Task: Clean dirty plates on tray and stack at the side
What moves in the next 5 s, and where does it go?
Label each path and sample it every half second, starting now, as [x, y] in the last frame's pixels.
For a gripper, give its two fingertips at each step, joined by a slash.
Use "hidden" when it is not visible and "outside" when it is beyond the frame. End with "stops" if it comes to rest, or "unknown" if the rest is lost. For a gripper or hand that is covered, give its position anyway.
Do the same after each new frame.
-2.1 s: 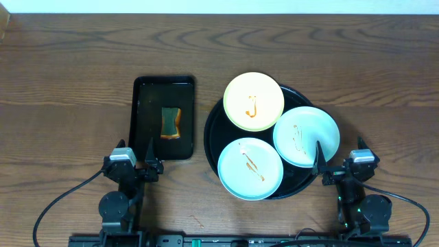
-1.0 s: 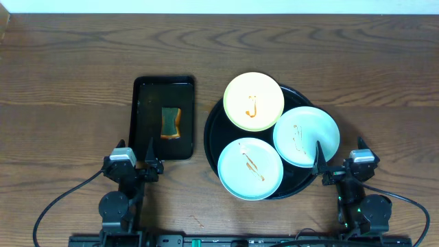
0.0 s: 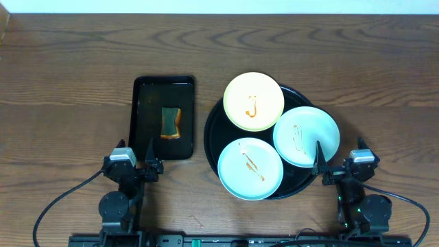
robot's left gripper: [124, 142]/[151, 140] [124, 142]/[151, 140] [124, 142]/[151, 140] [125, 143]/[152, 139] [125, 139]/[153, 135] [124, 138]/[152, 134] [126, 132]/[154, 127] [131, 111]/[158, 106] [154, 115]/[176, 112] [159, 125]/[176, 123] [164, 123]/[178, 121]
robot's right gripper: [318, 142]/[356, 138] [318, 142]/[356, 138] [318, 142]/[356, 138] [318, 142]/[356, 138] [316, 146]/[350, 146] [316, 137]/[351, 141] [312, 136]/[347, 137] [311, 133]/[346, 134] stops

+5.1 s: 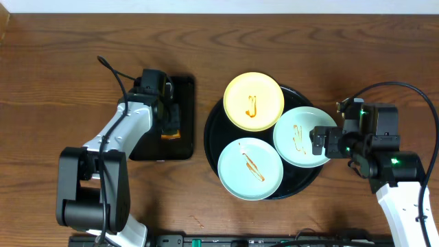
green and orange sponge: [171, 123] [170, 121] [169, 116] [177, 119] [184, 122] [194, 125] [196, 123] [188, 106] [180, 86] [174, 73] [174, 73]
black rectangular tray: [162, 118] [162, 118] [162, 118] [162, 118] [163, 118] [171, 119] stops
robot's left gripper: [163, 123]/[177, 122] [166, 125]/[173, 125] [166, 117]/[167, 117] [164, 111]/[166, 111] [181, 121]/[182, 121] [193, 126]/[194, 126] [194, 125]/[195, 125] [178, 102]/[180, 101] [169, 82]/[170, 82] stops

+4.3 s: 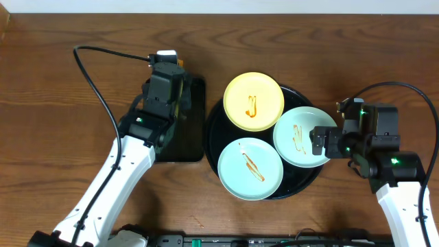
green and orange sponge: [174, 73] [174, 73] [174, 73] [178, 87] [188, 114] [197, 127] [224, 135] [247, 151] [257, 164] [263, 170] [264, 168]
robot's left gripper: [168, 80]/[170, 80] [168, 80]/[169, 80] [168, 80]/[169, 80] [168, 97]/[169, 97] [183, 124]/[185, 124] [192, 130]/[193, 130] [219, 134]/[220, 134] [246, 153]/[247, 153] [255, 164]/[256, 164] [262, 171]/[263, 171] [262, 169]/[263, 169]
robot's right gripper: [311, 133]/[346, 134] [311, 133]/[346, 134] [311, 133]/[346, 134] [311, 133]/[346, 134] [311, 134]/[346, 135] [310, 139]/[344, 139] [294, 148]/[314, 149] [279, 165]/[292, 166] [277, 168]/[287, 170] [279, 171]/[282, 172] [281, 172]/[281, 172]

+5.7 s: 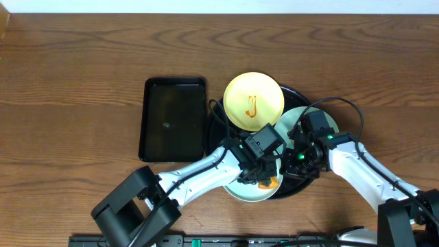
green and orange sponge: [268, 174] [265, 172] [260, 167] [253, 160] [252, 159] [252, 159] [252, 159] stops
light blue plate: [251, 170] [250, 167] [248, 161] [245, 151] stops
yellow plate: [254, 102] [254, 102] [255, 98] [264, 94] stops
robot's left gripper: [266, 174]/[267, 174] [263, 173]/[264, 173] [256, 167]/[257, 167] [247, 159]/[248, 159] stops
robot's right gripper: [281, 172]/[281, 172] [281, 172]/[281, 172] [281, 174]/[281, 174] [271, 163]/[278, 165] [262, 161]/[267, 162] [262, 163]/[267, 164] [266, 168]/[272, 170] [268, 162]/[274, 164] [271, 158]/[276, 160] [267, 160]/[270, 161] [269, 160]/[269, 160]

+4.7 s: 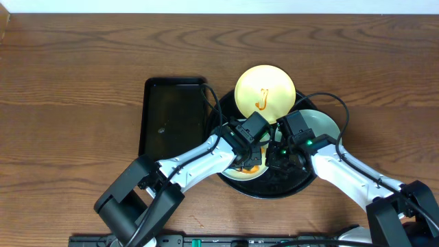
green and orange sponge: [252, 159] [255, 154] [240, 134] [235, 136] [244, 138] [250, 140] [239, 136] [227, 131] [236, 134] [238, 136] [237, 138]
robot's left gripper: [247, 159]/[248, 158] [249, 153]/[250, 153] [233, 133]/[234, 133] [225, 134]/[226, 134] [240, 137]/[241, 137] [247, 139]/[249, 140] [234, 135]/[235, 135] [218, 134]/[220, 134] [230, 132]/[231, 132] [249, 149]/[250, 149] [236, 137]/[237, 137]

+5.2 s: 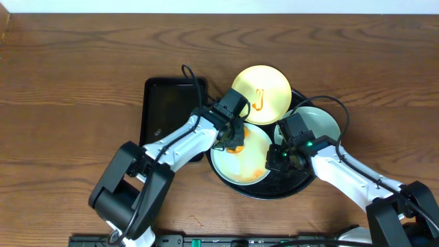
green and orange sponge: [237, 139] [214, 135] [190, 131] [173, 130] stops
light blue plate: [241, 154] [240, 156] [238, 158] [241, 158] [258, 150] [269, 139] [269, 135] [263, 133] [274, 118] [316, 112] [357, 106]
robot's left gripper: [231, 140]/[232, 140] [220, 138]/[221, 138] [190, 128]/[191, 128] [167, 128]/[168, 128] stops
robot's right gripper: [270, 165]/[270, 165] [270, 165]/[270, 165] [268, 165]/[268, 165] [268, 159]/[268, 159] [289, 142]/[289, 142] [298, 127]/[298, 127] [294, 117]/[294, 117] [282, 111]/[282, 111] [285, 102]/[285, 102] [313, 97]/[313, 97] [390, 105]/[390, 105]

